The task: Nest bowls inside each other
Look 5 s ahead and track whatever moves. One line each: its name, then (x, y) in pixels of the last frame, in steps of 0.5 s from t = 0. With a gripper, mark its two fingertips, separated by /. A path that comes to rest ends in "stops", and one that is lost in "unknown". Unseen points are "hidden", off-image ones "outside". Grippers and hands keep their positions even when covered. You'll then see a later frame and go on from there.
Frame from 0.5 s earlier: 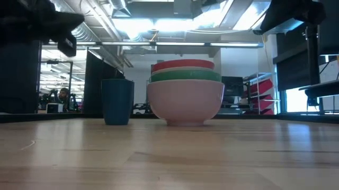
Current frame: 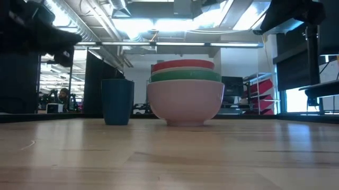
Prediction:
robot's left gripper: (81, 37)/(81, 37) (82, 45)/(82, 45) stops
robot's right gripper: (261, 30)/(261, 30) (254, 26)/(254, 26) outside outside outside outside (293, 21)/(293, 21) (273, 38)/(273, 38) (262, 45)/(262, 45) (260, 48)/(260, 48) (261, 50)/(261, 50)

